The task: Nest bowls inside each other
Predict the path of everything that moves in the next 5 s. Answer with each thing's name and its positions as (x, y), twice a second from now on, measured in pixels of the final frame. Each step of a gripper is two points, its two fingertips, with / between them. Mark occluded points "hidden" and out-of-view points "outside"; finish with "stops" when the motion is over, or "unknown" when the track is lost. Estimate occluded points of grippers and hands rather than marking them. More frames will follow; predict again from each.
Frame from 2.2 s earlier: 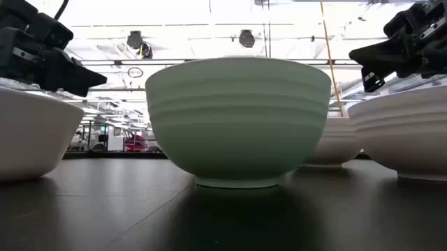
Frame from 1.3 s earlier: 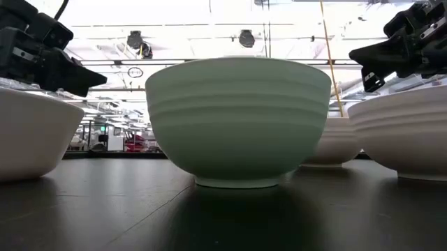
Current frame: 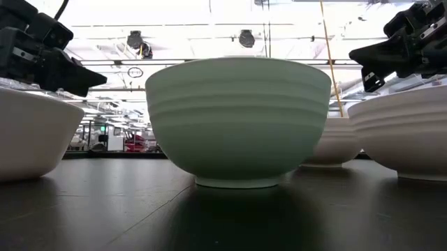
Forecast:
left gripper: (107, 79)/(105, 82) (107, 79)/(105, 82) (107, 78)/(106, 82) (108, 74)/(107, 77) (112, 52)/(110, 56) (111, 37)/(110, 41) (104, 0)/(104, 3) (109, 13)/(110, 16) (113, 24)/(115, 29) (113, 28)/(118, 38) (112, 27)/(118, 39)
right gripper: (349, 54)/(350, 57) (349, 54)/(350, 57) (349, 54)/(350, 57) (349, 53)/(350, 56) (350, 47)/(349, 52) (353, 24)/(353, 29) (360, 0)/(358, 5) (343, 36)/(346, 44) (331, 71)/(338, 80) (338, 95)/(342, 100) (348, 113)/(341, 112)

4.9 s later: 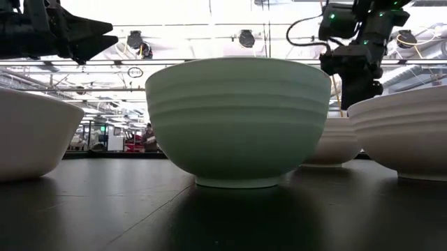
beige ribbed bowl: (322, 142) (322, 142) (322, 142) (324, 141) (328, 139) (326, 138) (314, 113) (318, 76) (324, 41) (310, 37) (295, 33)
right gripper: (347, 109)/(342, 109) (349, 123)/(338, 121) (348, 128)/(336, 126) (345, 131)/(335, 130) (341, 130)/(336, 129) (336, 129)/(333, 128) (322, 107)/(318, 105) (331, 80)/(328, 77) (343, 56)/(341, 53) (329, 55)/(327, 52) (313, 54)/(312, 52)

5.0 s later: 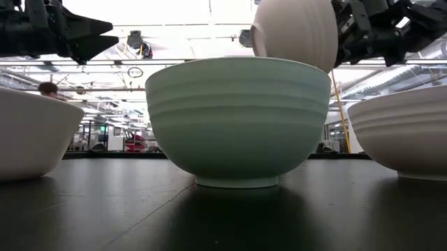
beige ribbed bowl: (295, 33) (266, 46) (248, 55) (237, 66) (231, 75) hidden hidden hidden hidden hidden hidden
left gripper: (112, 27)/(119, 39) (113, 28)/(119, 41) (113, 30)/(119, 42) (113, 30)/(119, 42) (113, 31)/(120, 43) (114, 34)/(120, 46) (114, 36)/(120, 47) (114, 37)/(120, 48) stops
right gripper: (313, 54)/(312, 52) (282, 66)/(280, 63) (262, 73)/(259, 70) (250, 79)/(246, 76) (243, 86)/(240, 84) (245, 94)/(242, 92) (252, 106)/(249, 104) (262, 121)/(258, 119) (265, 123)/(258, 122) (268, 123)/(255, 122) (265, 106)/(251, 104)

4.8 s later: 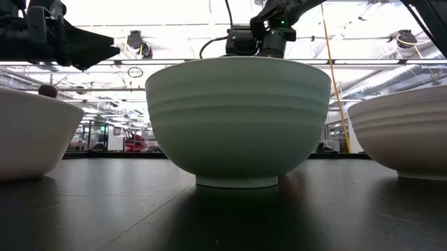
left gripper: (114, 40)/(120, 50) (114, 40)/(120, 50) (114, 40)/(120, 50) (114, 38)/(120, 48) (114, 36)/(120, 47) (114, 39)/(120, 50) (114, 44)/(120, 53) (114, 45)/(120, 54) (115, 45)/(120, 54) (117, 43)/(119, 54) (112, 70)/(119, 78)
right gripper: (270, 123)/(254, 121) (258, 80)/(246, 78) (282, 56)/(277, 61) (305, 53)/(302, 61) (328, 51)/(322, 61) (346, 49)/(338, 60) (355, 61)/(347, 71) (355, 69)/(347, 78) (355, 69)/(347, 78) (353, 66)/(345, 75) (353, 65)/(345, 74)

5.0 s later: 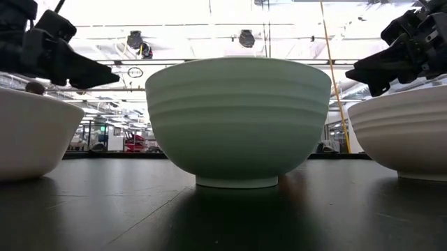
smooth white bowl: (25, 134) (25, 134) (25, 134) (25, 134) (24, 134) (22, 133) (10, 130) (35, 62) (113, 28) (195, 17) (239, 43)
left gripper: (112, 70)/(119, 78) (79, 56)/(108, 78) (40, 50)/(75, 89) (13, 71)/(60, 98) (0, 96)/(56, 106) (8, 101)/(53, 110) (25, 105)/(40, 109) (10, 38)/(21, 43) (78, 23)/(83, 21) (169, 31)/(172, 26) (218, 54)/(222, 50)

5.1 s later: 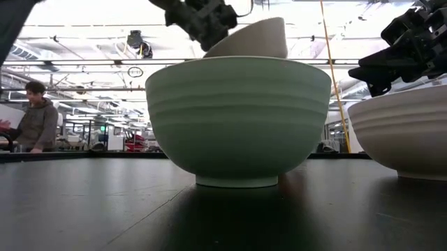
smooth white bowl: (247, 49) (253, 61) (254, 78) hidden hidden hidden hidden hidden hidden hidden hidden
left gripper: (226, 59)/(230, 56) (231, 71)/(235, 68) (228, 84)/(233, 82) (228, 96)/(232, 94) (228, 104)/(232, 103) (227, 103)/(231, 101) (223, 104)/(228, 103) (221, 105)/(229, 103) (221, 104)/(235, 101) (220, 102)/(242, 100) (219, 102)/(244, 100)

